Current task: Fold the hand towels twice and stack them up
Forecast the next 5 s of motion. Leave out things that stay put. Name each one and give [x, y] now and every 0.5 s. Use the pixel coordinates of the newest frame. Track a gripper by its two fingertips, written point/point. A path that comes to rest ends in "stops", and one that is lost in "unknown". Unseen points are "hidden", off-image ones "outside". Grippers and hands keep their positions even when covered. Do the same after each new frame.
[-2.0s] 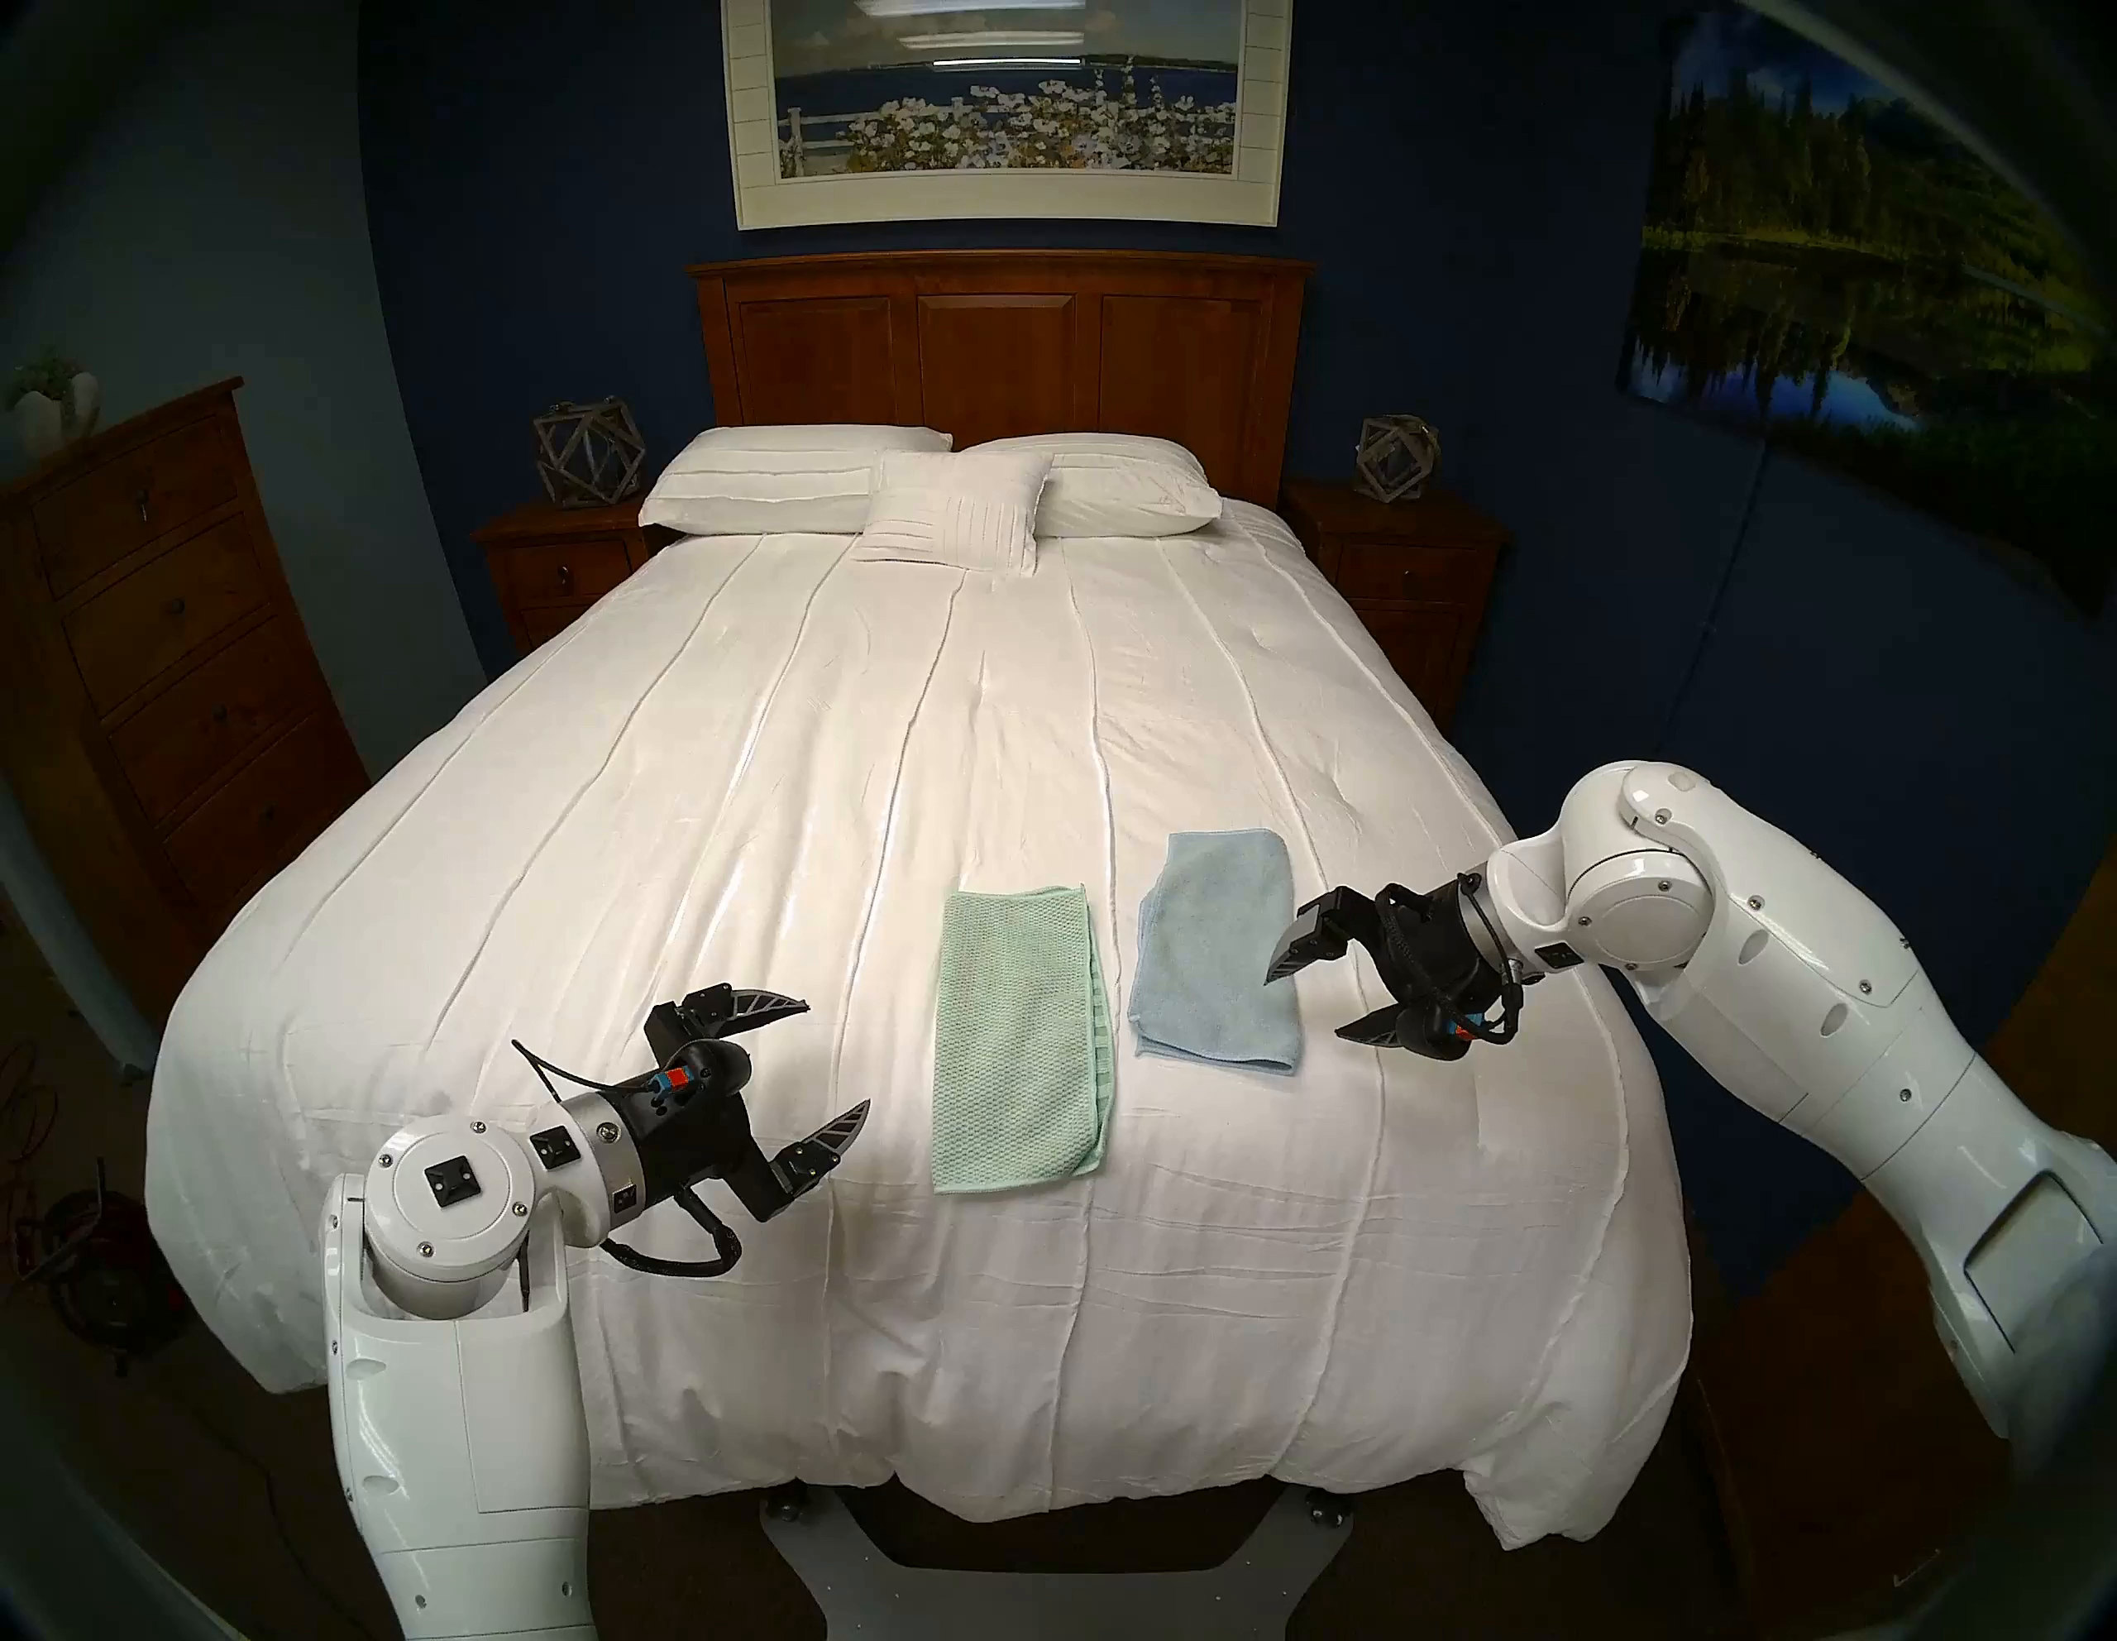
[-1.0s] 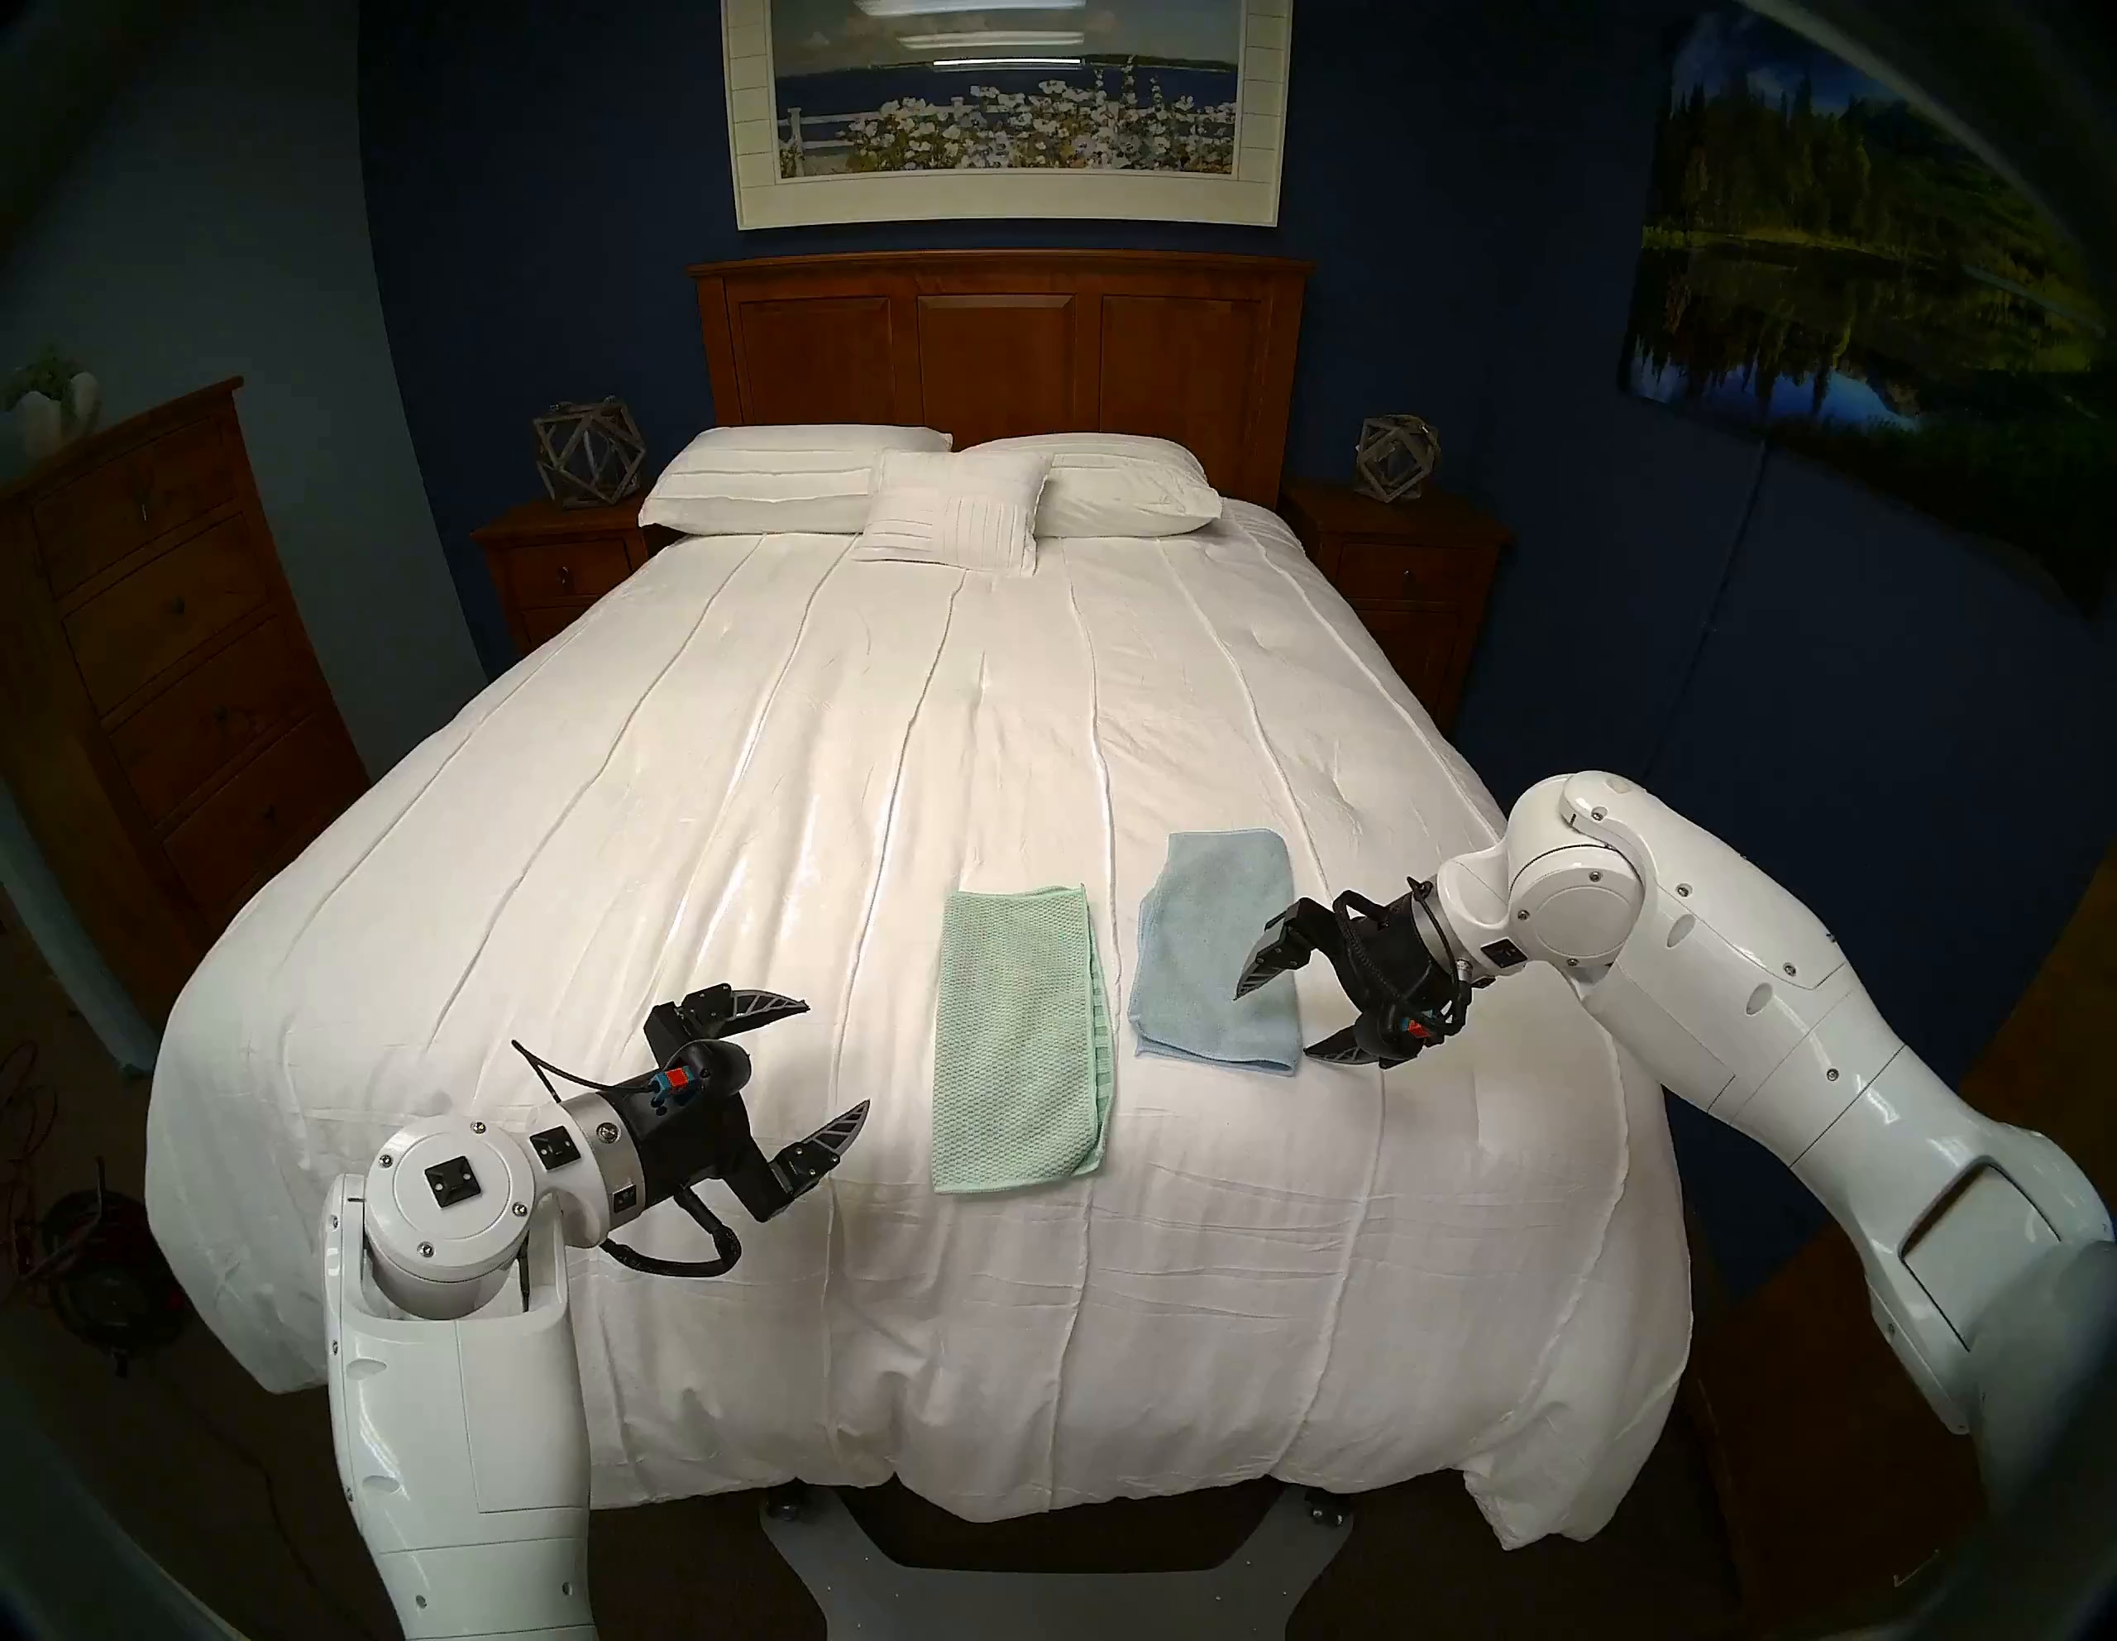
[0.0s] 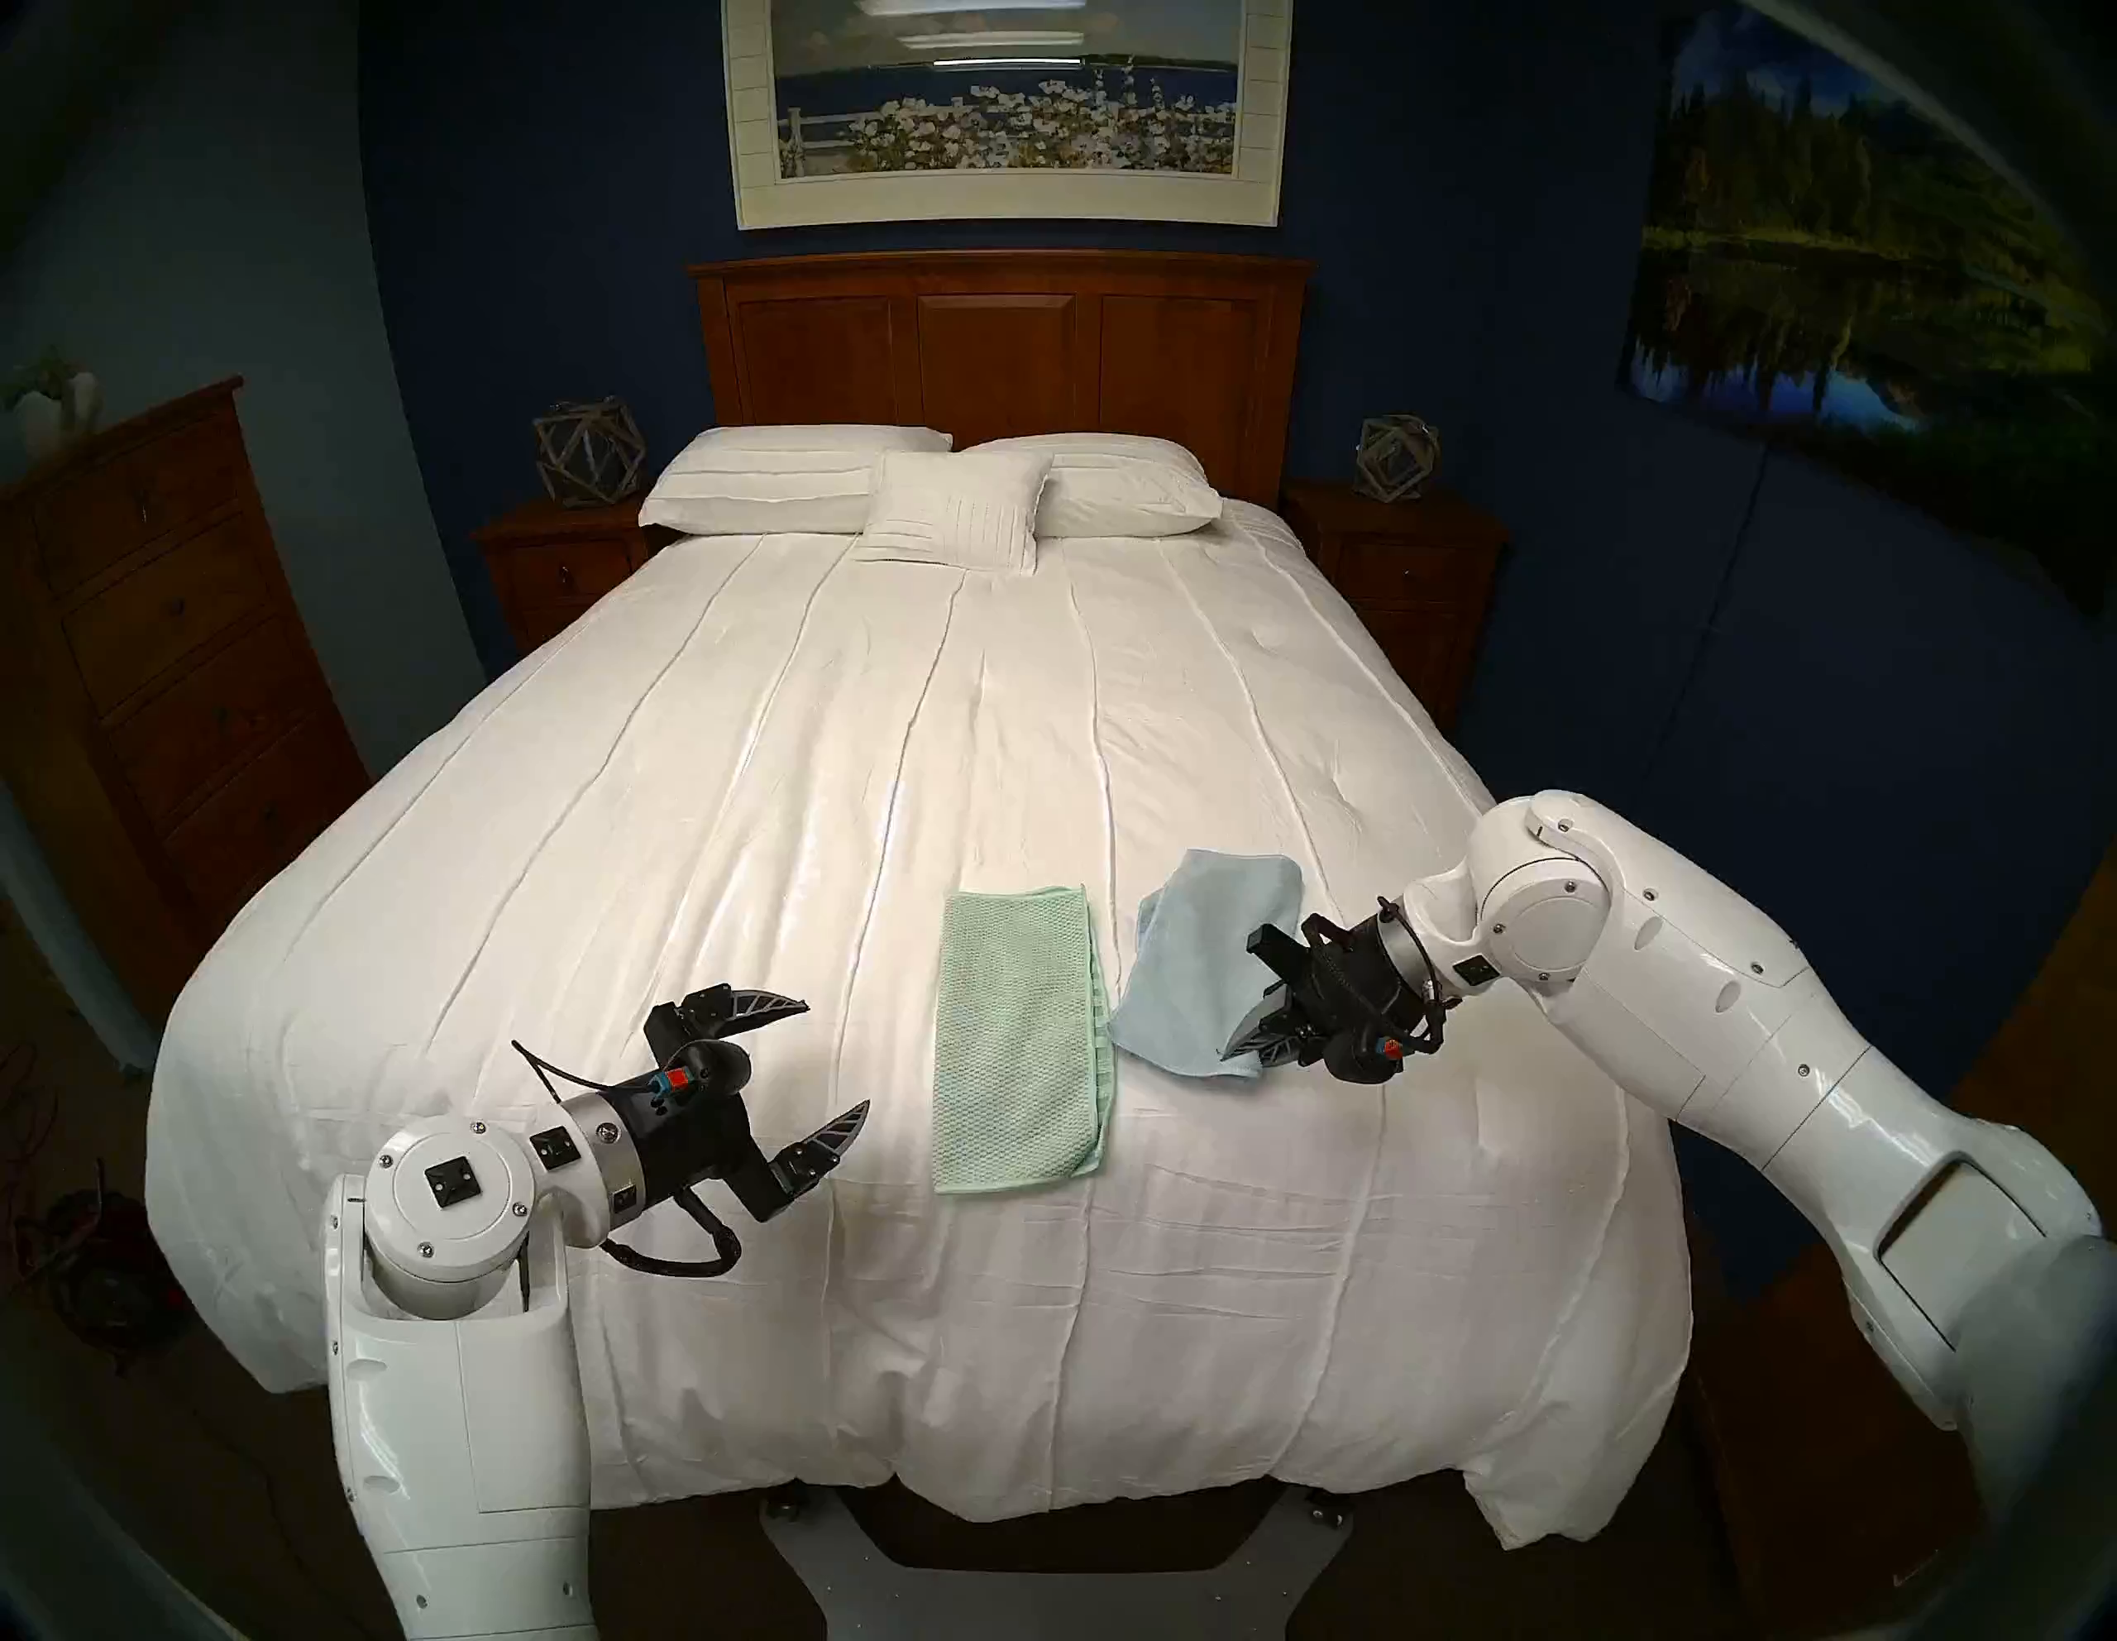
light blue hand towel: [1211, 966] [1221, 996] [1216, 977] [1217, 954] [1219, 930] [1218, 919] [1221, 918] [1225, 916] [1231, 919] stops
robot's right gripper: [1224, 1062]/[1226, 1064] [1269, 1090]/[1271, 1093] [1248, 995]/[1250, 998] [1247, 922]/[1248, 925] [1258, 894]/[1259, 897] [1262, 872]/[1284, 918] [1259, 827]/[1287, 907] [1274, 785]/[1284, 870] [1280, 827]/[1303, 908] [1300, 812]/[1324, 894] [1300, 804]/[1324, 886]

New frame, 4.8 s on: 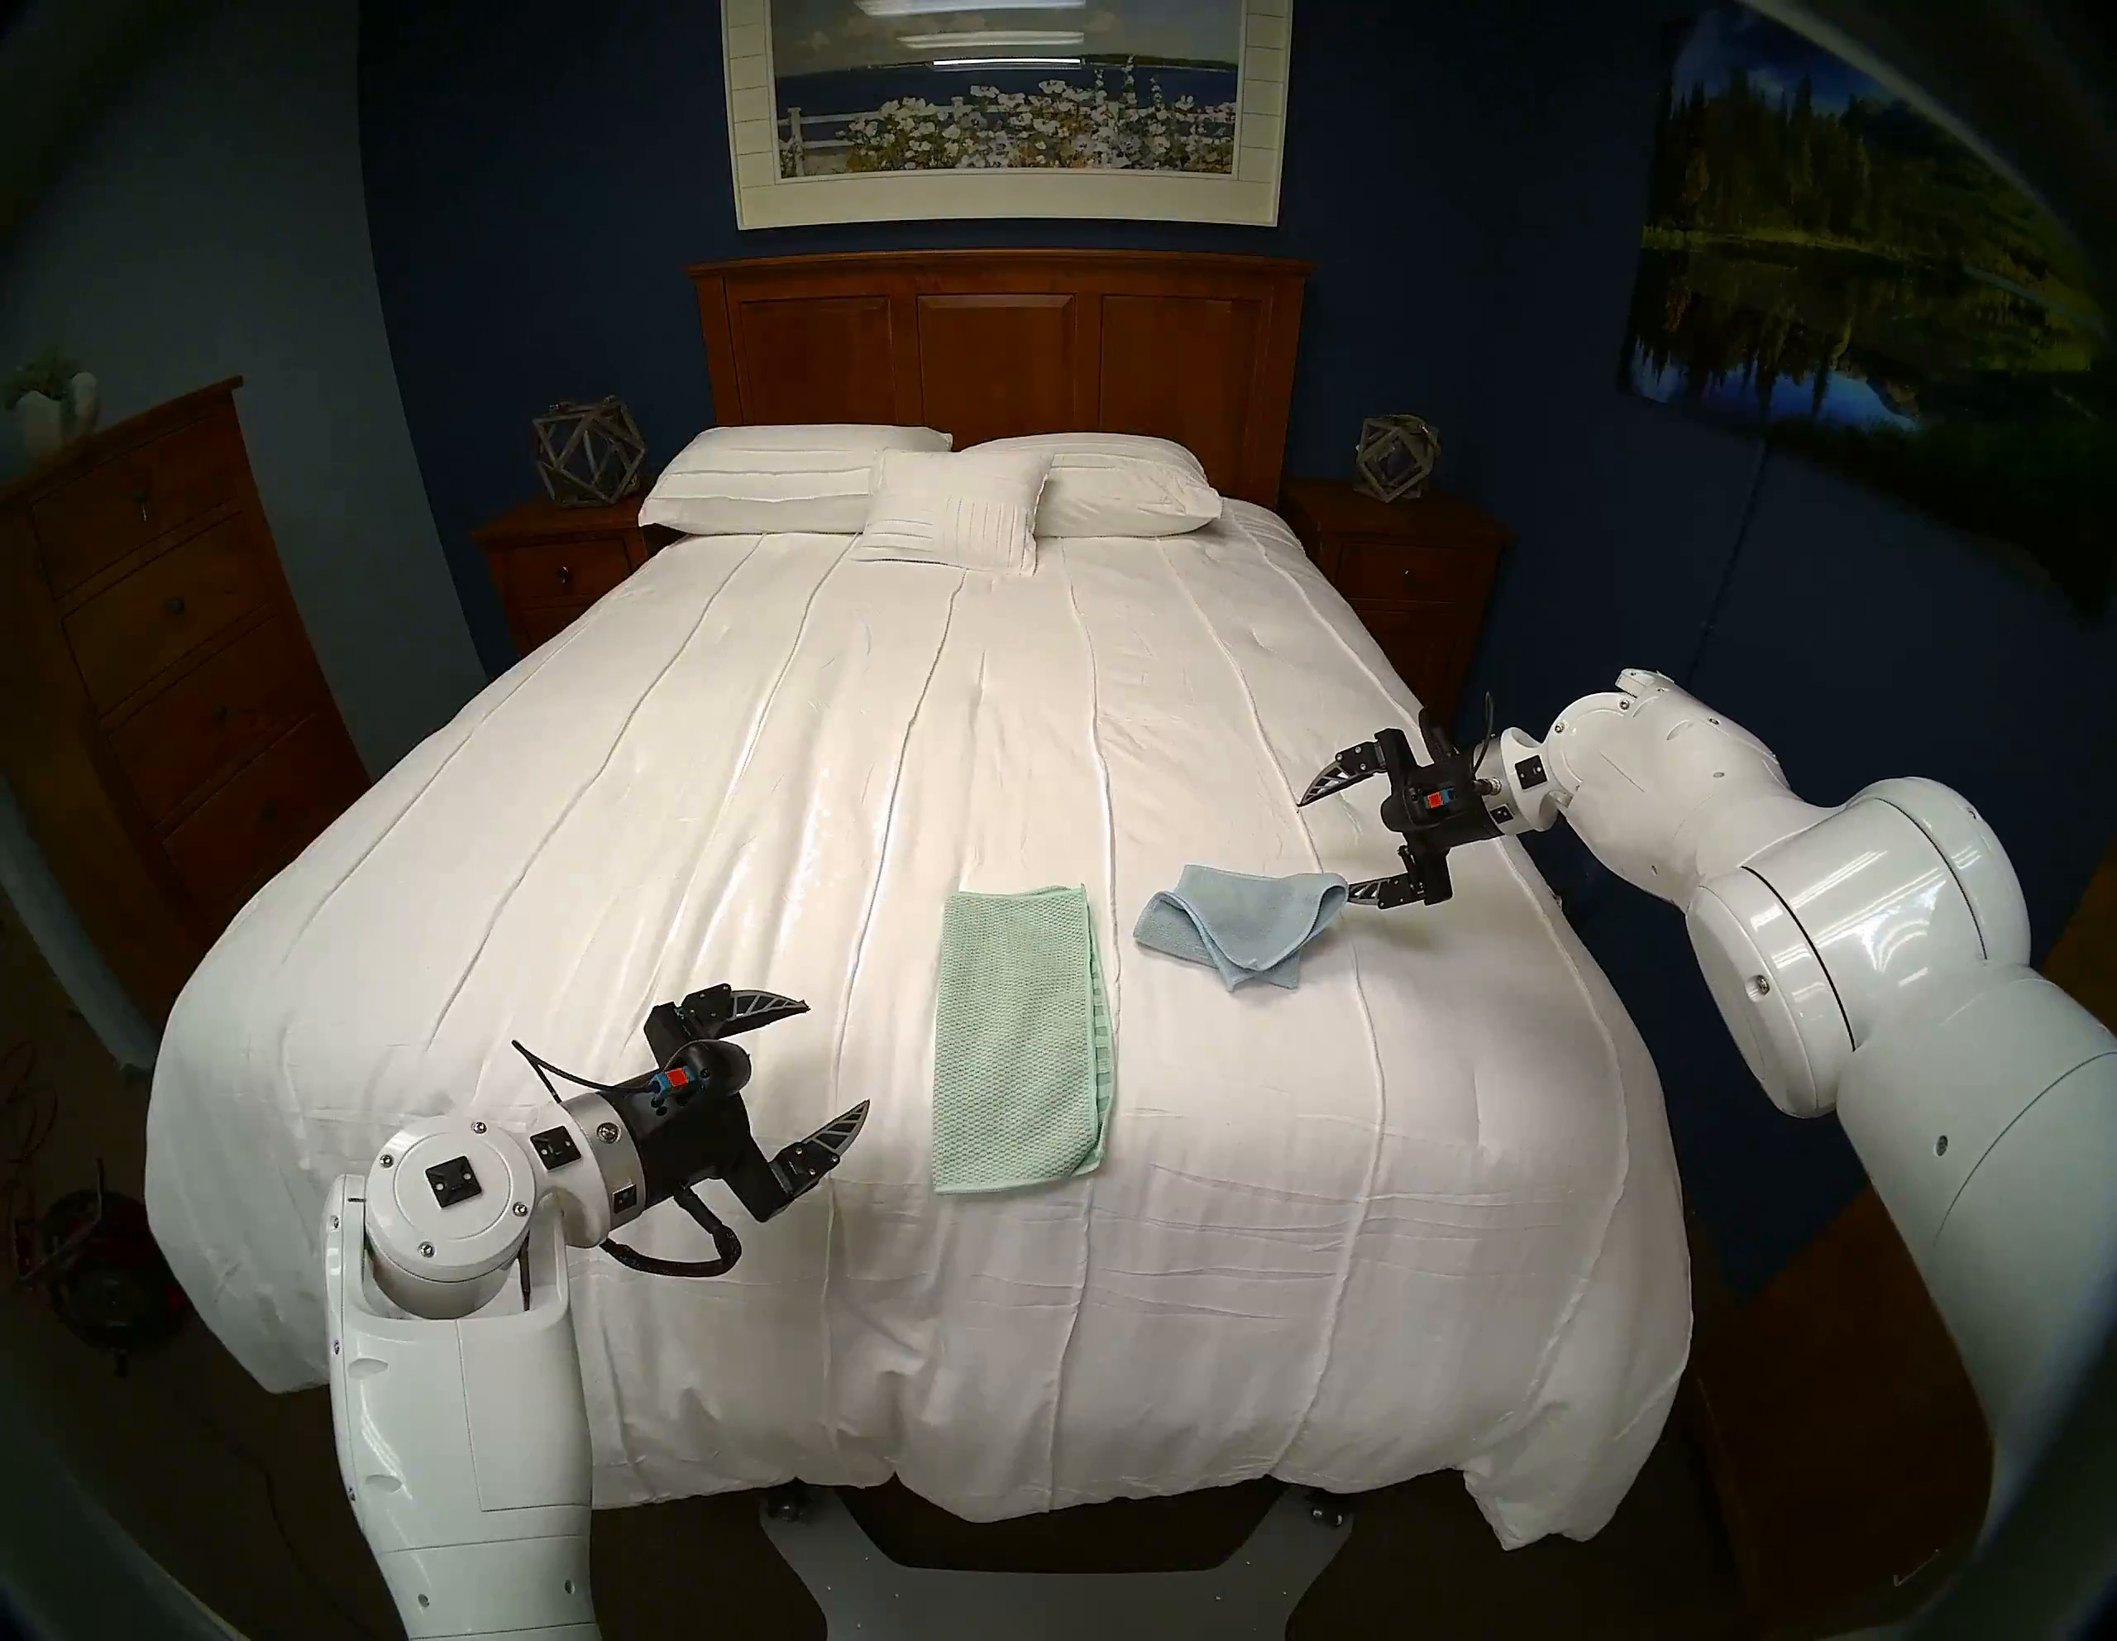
robot's right gripper: [1301, 806]/[1324, 888] [1300, 805]/[1324, 887] [1313, 850]/[1340, 931] [1318, 863]/[1346, 943] [1304, 858]/[1332, 938] [1267, 882]/[1297, 962] [1231, 929]/[1262, 1007] [1245, 914]/[1277, 993] [1292, 901]/[1324, 979] [1377, 918]/[1414, 994] [1360, 888]/[1396, 964]

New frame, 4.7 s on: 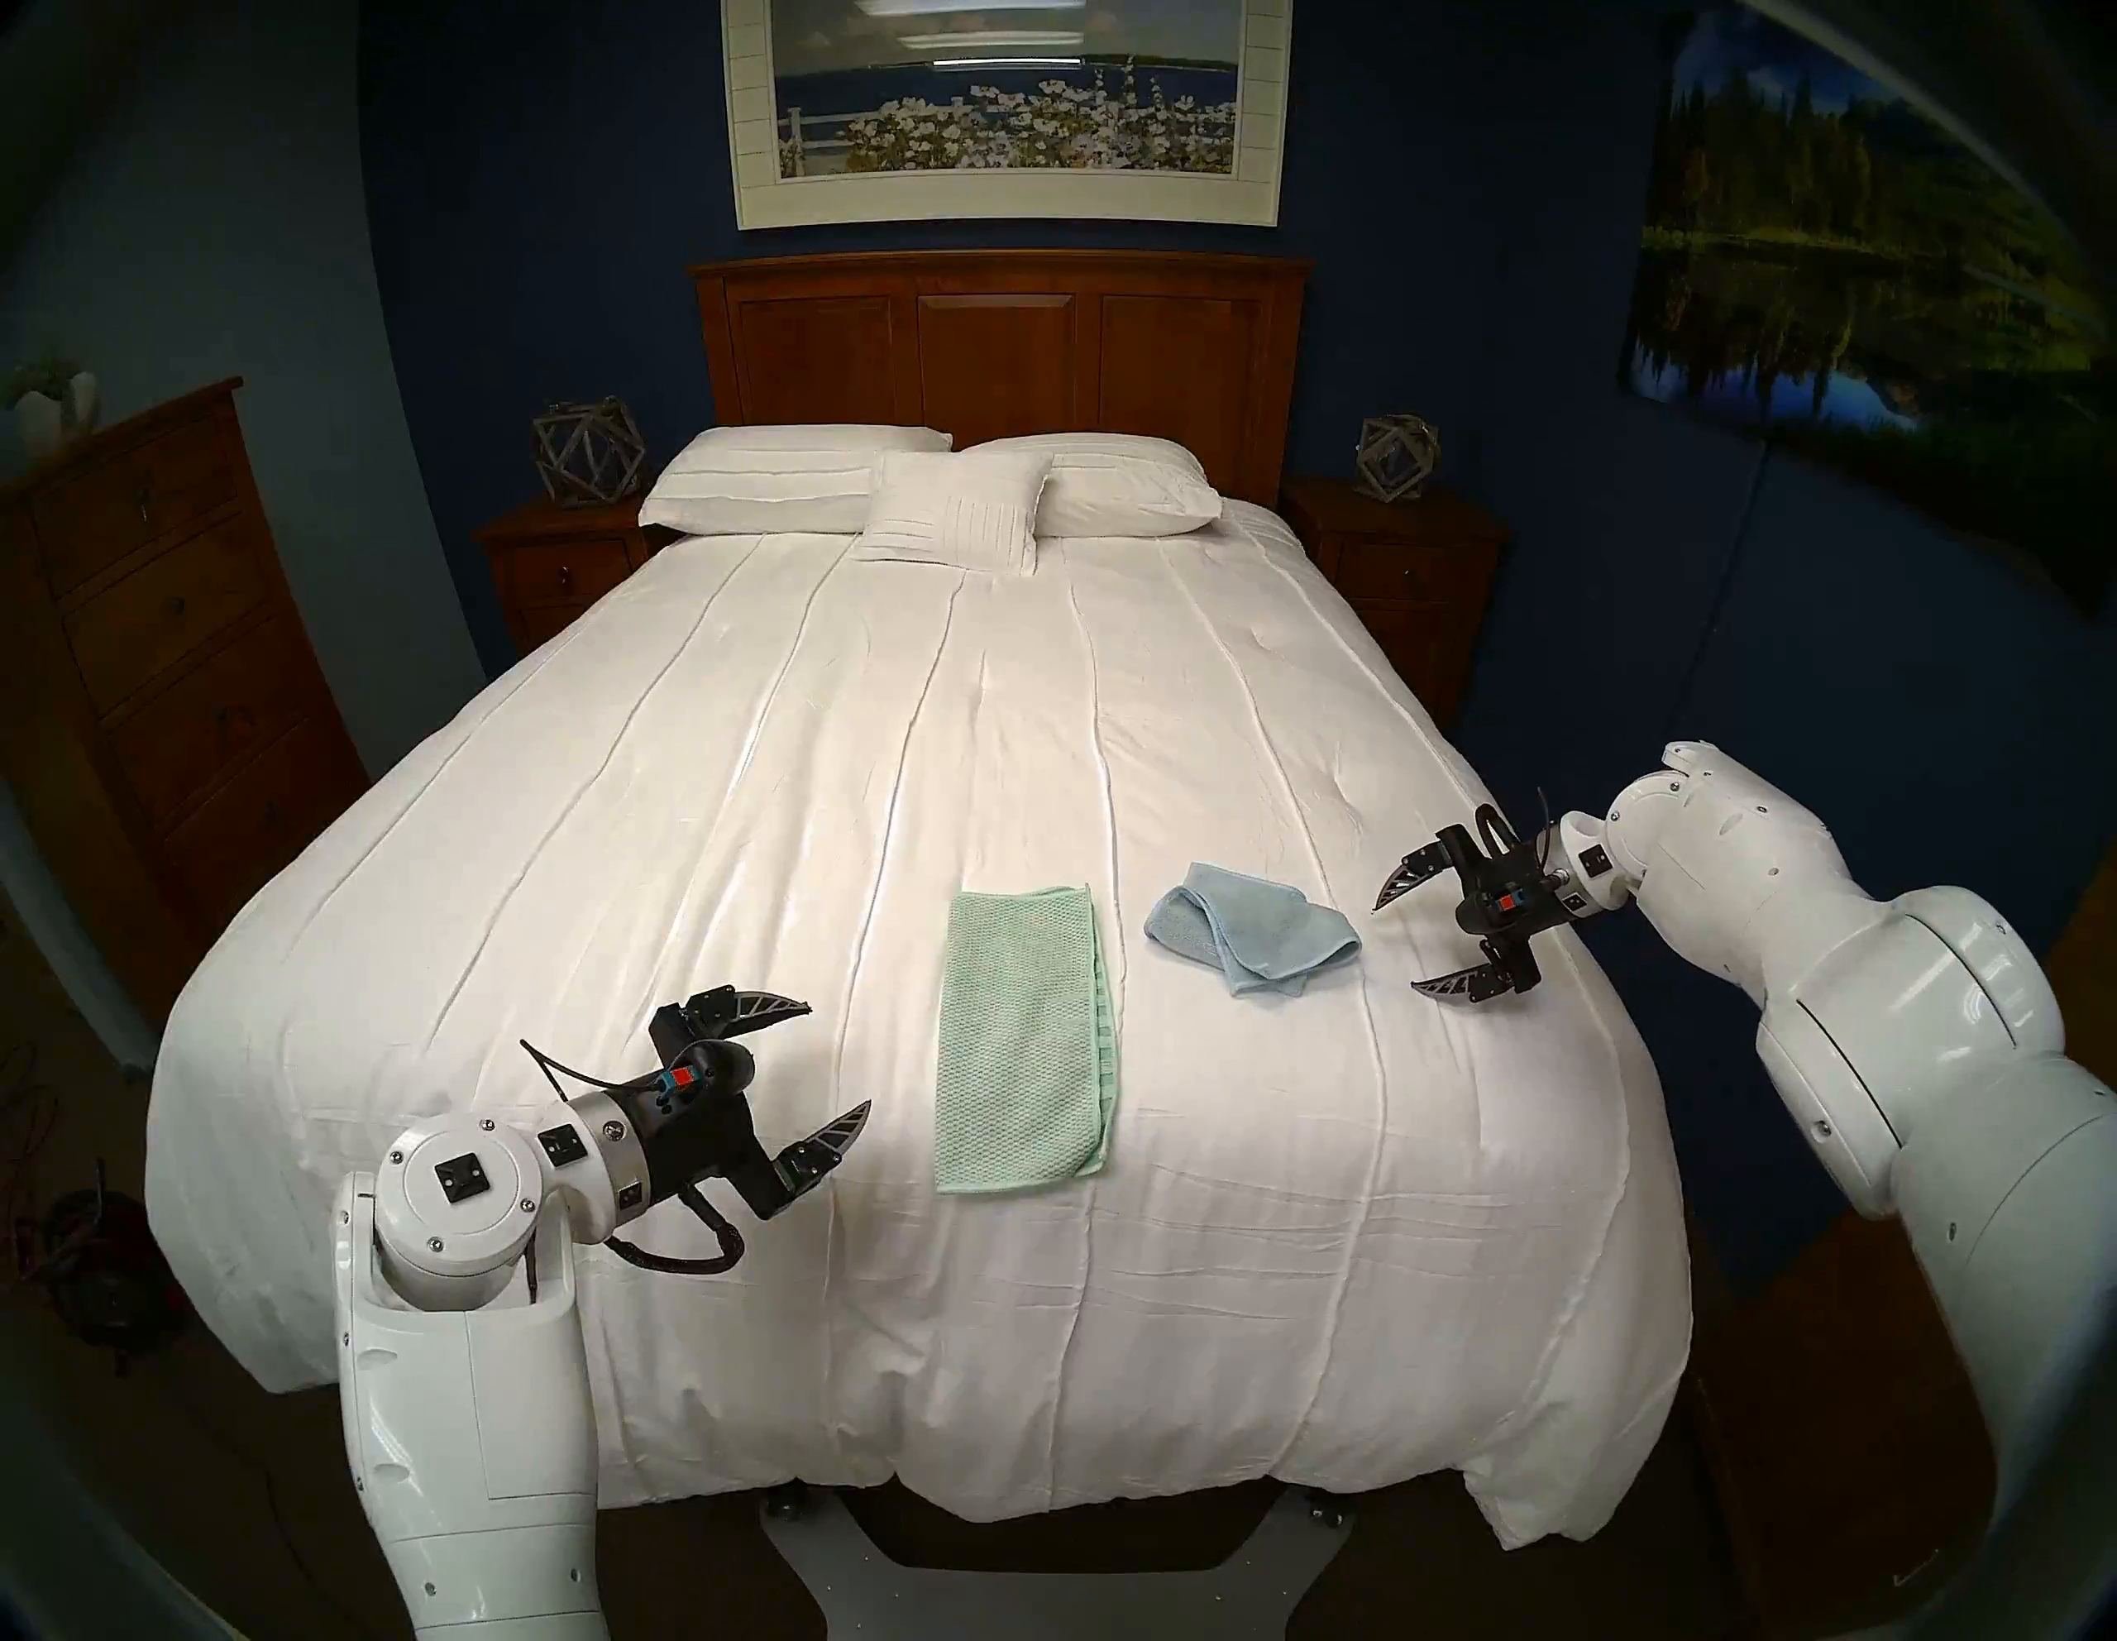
robot's right gripper: [1376, 910]/[1414, 986] [1365, 890]/[1405, 965] [1348, 880]/[1393, 952] [1286, 842]/[1322, 921] [1307, 860]/[1334, 944] [1271, 931]/[1294, 1019] [1158, 936]/[1175, 1034] [1215, 940]/[1223, 1046] [1246, 934]/[1250, 1047] [1229, 972]/[1231, 1079] [1259, 941]/[1254, 1040]

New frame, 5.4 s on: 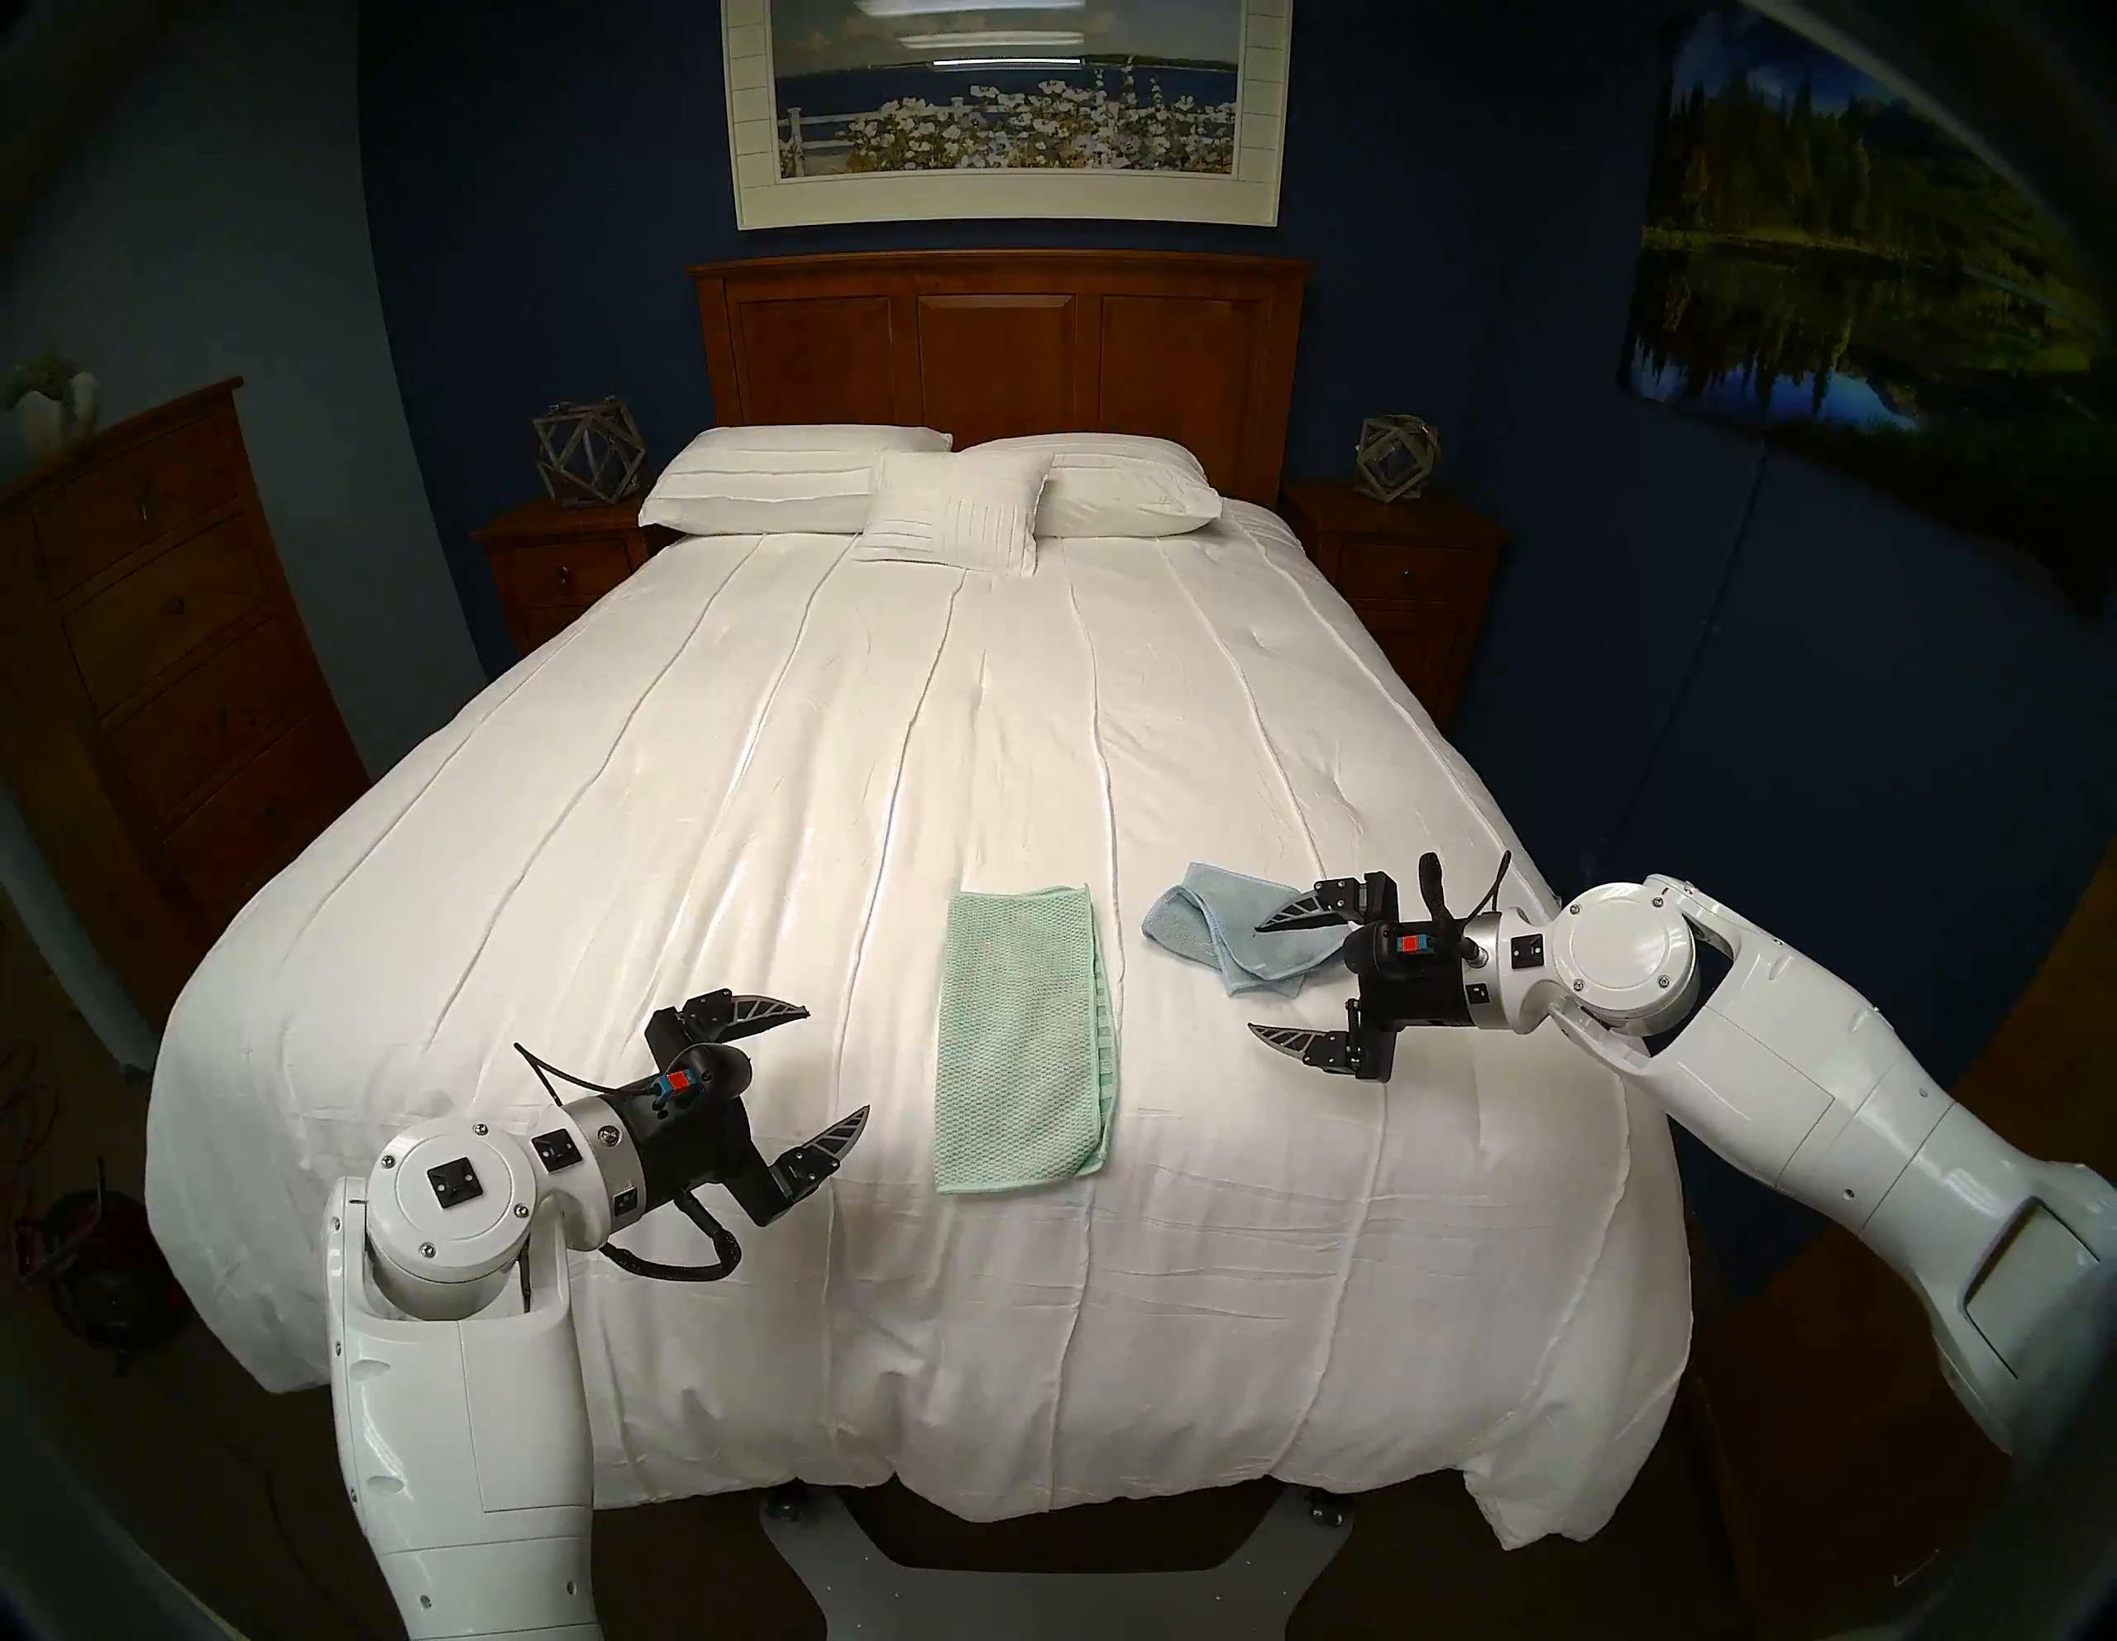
robot's right gripper: [1256, 932]/[1249, 1027] [1257, 923]/[1249, 1015] [1260, 915]/[1254, 1006] [1252, 906]/[1246, 996] [1258, 891]/[1248, 979] [1264, 857]/[1249, 944] [1292, 812]/[1271, 893] [1273, 784]/[1256, 863] [1292, 717]/[1278, 803] [1302, 782]/[1297, 874] [1251, 863]/[1247, 958]

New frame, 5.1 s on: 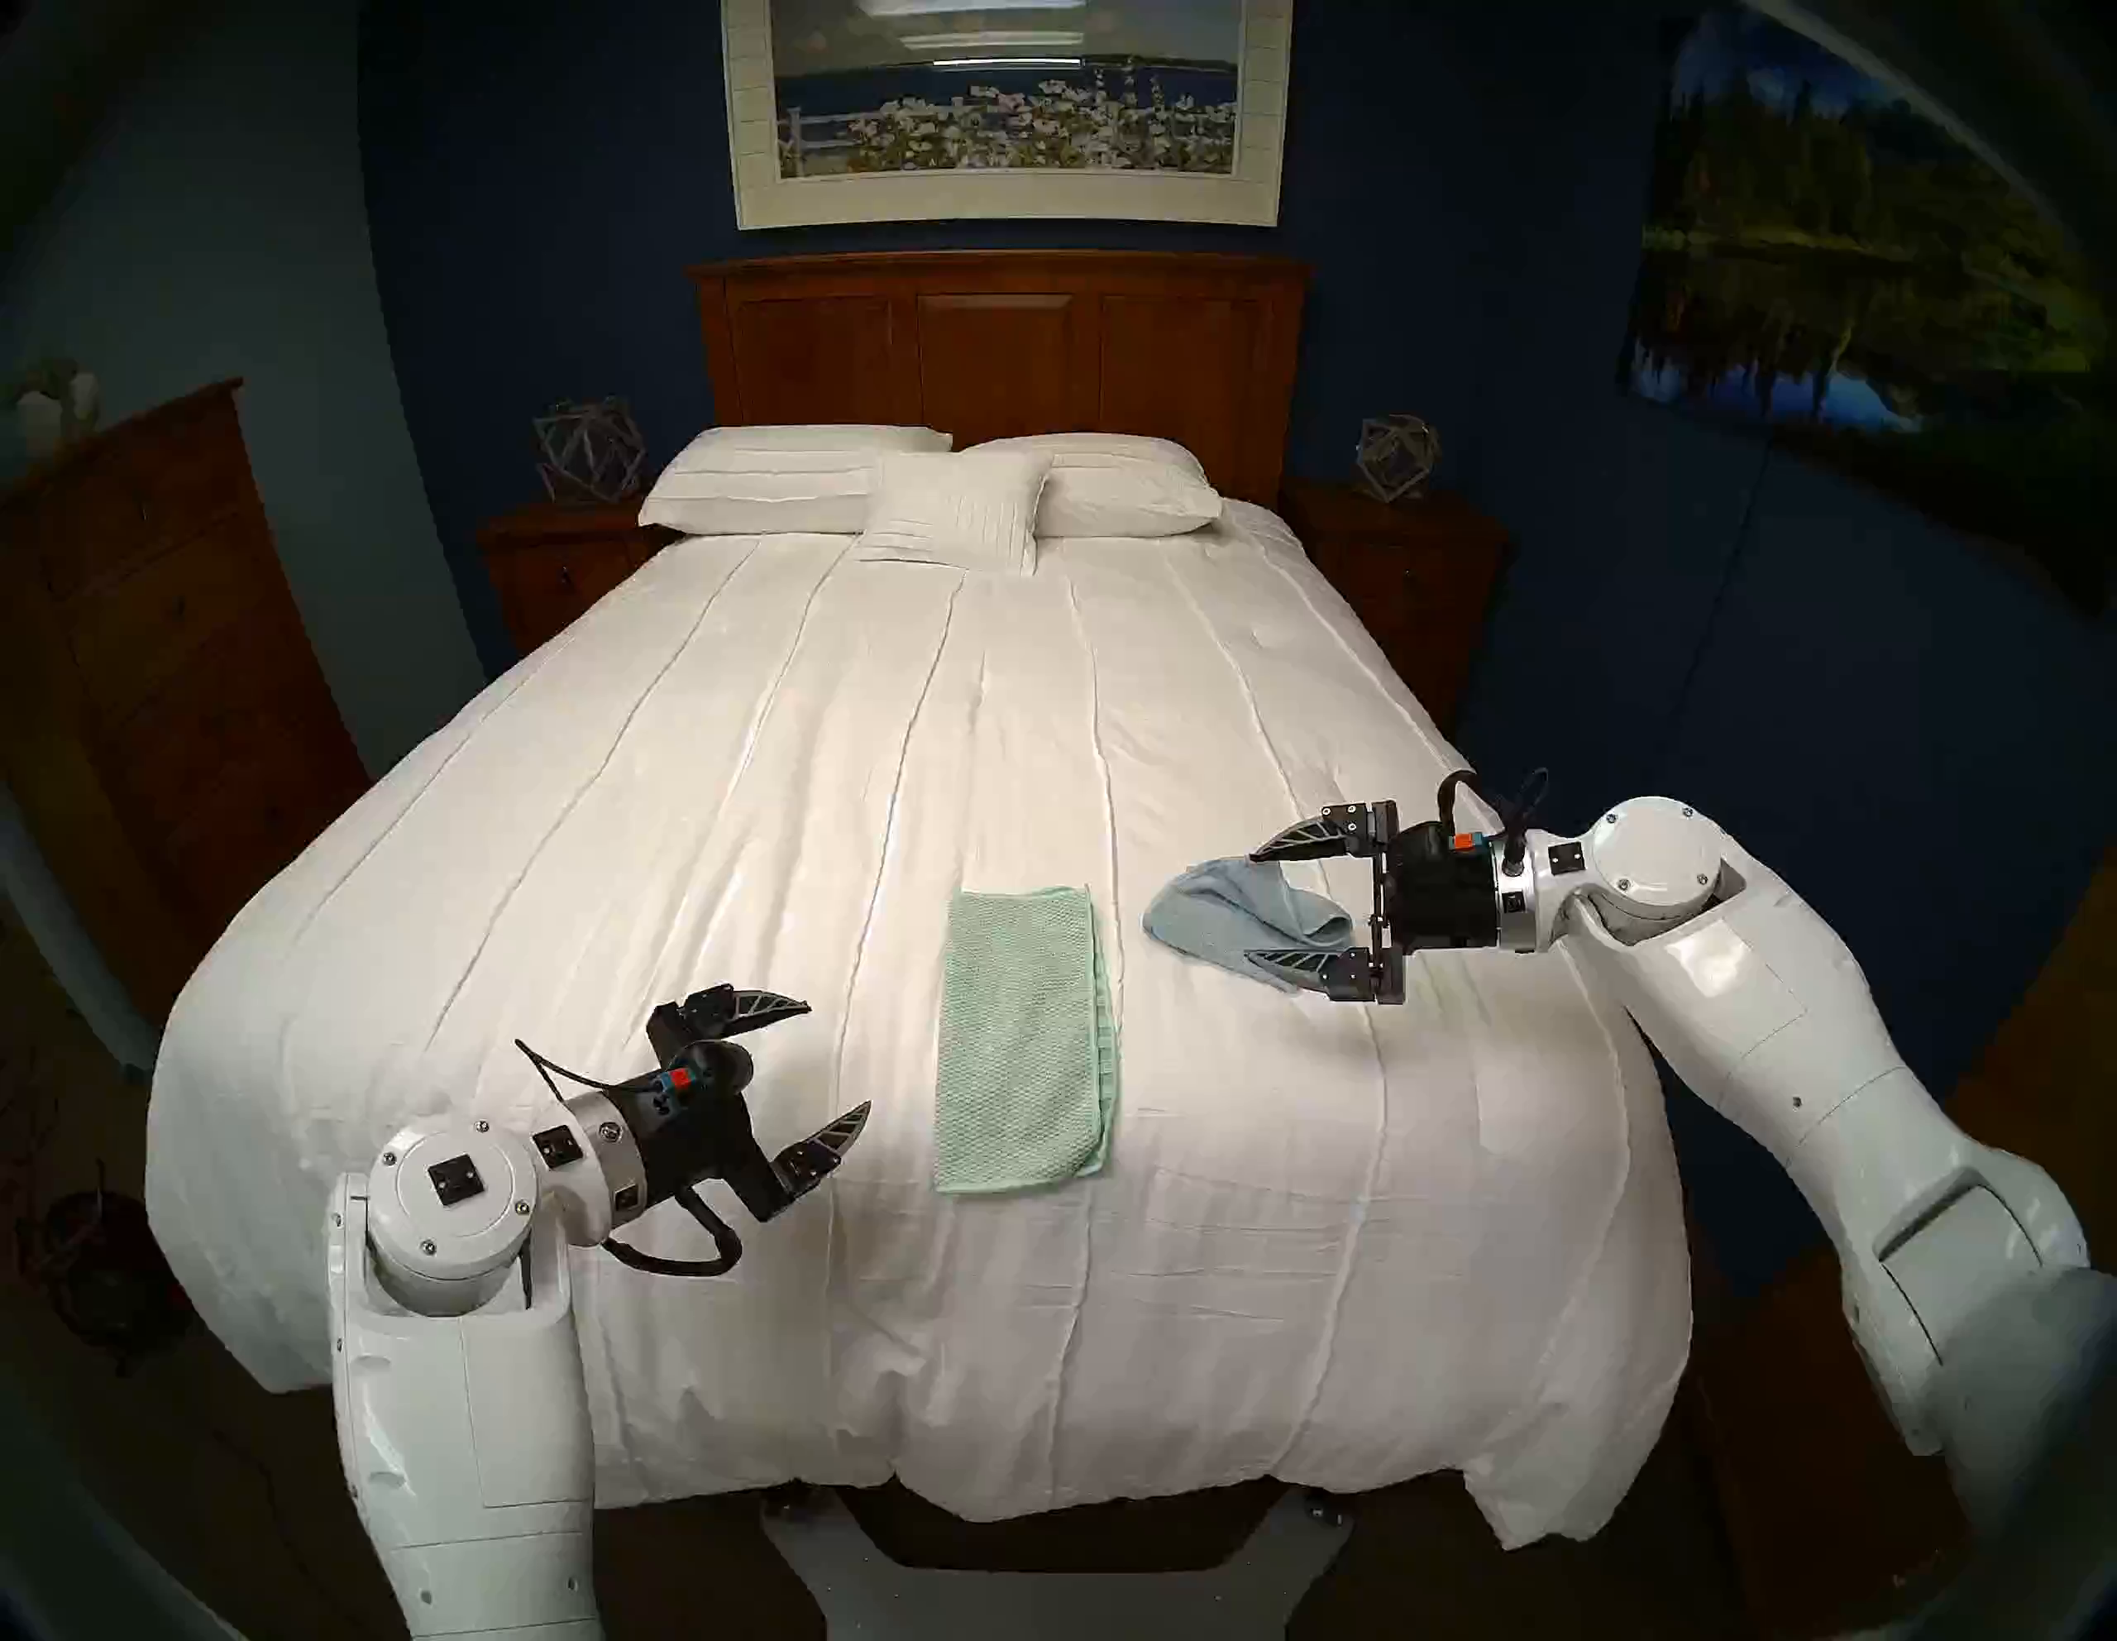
robot's right gripper: [1254, 855]/[1246, 948] [1291, 868]/[1276, 949] [1290, 857]/[1270, 930] [1279, 835]/[1256, 904] [1248, 812]/[1229, 883] [1237, 780]/[1231, 857] [1258, 709]/[1247, 790] [1303, 815]/[1300, 896] [1242, 892]/[1245, 977] [1209, 884]/[1204, 973] [1205, 877]/[1195, 971]

